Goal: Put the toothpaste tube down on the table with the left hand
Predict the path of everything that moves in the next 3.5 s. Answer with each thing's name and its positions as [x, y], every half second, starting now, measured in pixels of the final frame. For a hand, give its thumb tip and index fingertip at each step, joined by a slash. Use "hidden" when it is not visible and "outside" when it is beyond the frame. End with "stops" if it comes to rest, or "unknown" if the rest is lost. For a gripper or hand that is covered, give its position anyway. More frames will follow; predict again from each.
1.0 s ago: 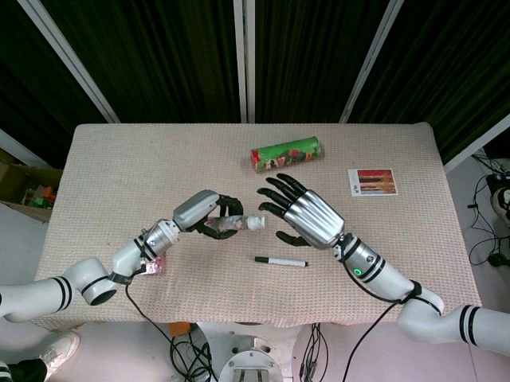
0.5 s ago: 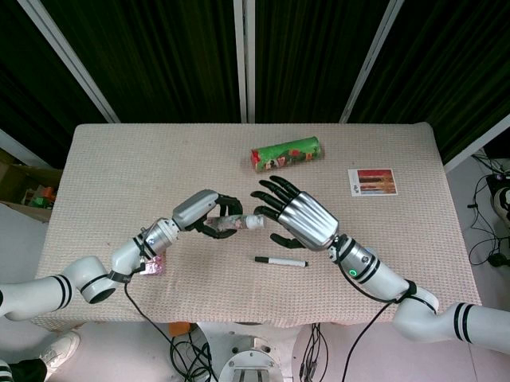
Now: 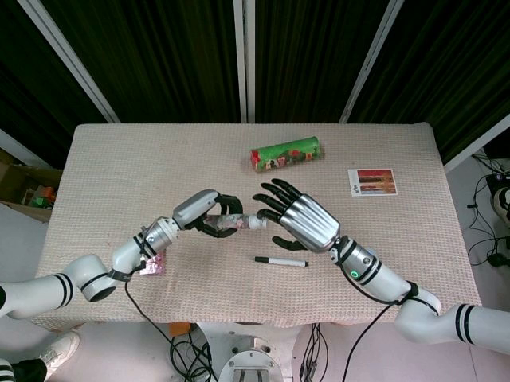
floral toothpaste tube with white flip cap: [230, 222] [229, 221] [228, 220] [226, 218] [224, 217] [223, 214] stops
left robot hand: [237, 229]/[241, 214] [235, 228]/[238, 213] [234, 227]/[237, 212] [232, 225]/[235, 211] [228, 223]/[230, 211] [223, 221]/[226, 205] [219, 221]/[226, 193] [145, 214]/[149, 175]
right robot hand: [273, 238]/[258, 217] [278, 239]/[264, 218] [278, 242]/[265, 222] [284, 238]/[272, 218] [314, 234]/[305, 211] [353, 234]/[349, 210] [371, 238]/[370, 213] [409, 246]/[418, 209]

